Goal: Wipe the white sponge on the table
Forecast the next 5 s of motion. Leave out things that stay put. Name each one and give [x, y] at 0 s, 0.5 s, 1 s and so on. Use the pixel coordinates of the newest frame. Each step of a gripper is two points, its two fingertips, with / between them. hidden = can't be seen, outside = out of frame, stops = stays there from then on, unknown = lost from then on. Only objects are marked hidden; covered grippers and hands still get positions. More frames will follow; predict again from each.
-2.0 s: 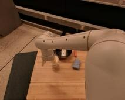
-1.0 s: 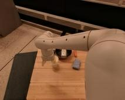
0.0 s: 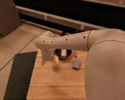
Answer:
robot's right gripper: [44, 66]/[56, 64] [44, 65]/[56, 64] [42, 54]/[54, 53] [54, 52]/[66, 54] [59, 53]/[70, 56] [67, 55]/[78, 60] [79, 57]/[88, 63] [79, 57]/[88, 63] [76, 59]/[85, 64] [74, 62]/[83, 66] [72, 62]/[81, 65]

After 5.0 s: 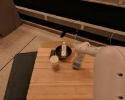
blue-gray sponge: [77, 64] [75, 65] [74, 66] [72, 65] [73, 62] [75, 62] [75, 64] [71, 66] [70, 64] [75, 61] [79, 64]
robot's right gripper: [72, 62]/[81, 65] [76, 64]/[77, 65] [74, 65]/[74, 66] [71, 65]/[72, 65] [73, 61]/[74, 61] [82, 63]/[82, 63] [77, 65]/[78, 65] [71, 66]/[72, 66] [71, 63]/[72, 63] [77, 62]/[78, 62] [80, 65]/[81, 65]

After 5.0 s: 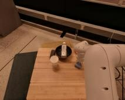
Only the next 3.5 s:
blue-gray sponge: [79, 64] [74, 66] [70, 65] [72, 63] [76, 63] [76, 64] [76, 64] [77, 63]
robot's right gripper: [80, 65]/[81, 65] [74, 66]/[75, 66] [71, 64]/[71, 64] [75, 62]/[75, 62] [79, 63]/[80, 64] [74, 62]/[80, 65] [72, 61]/[83, 65] [73, 60]/[84, 65]

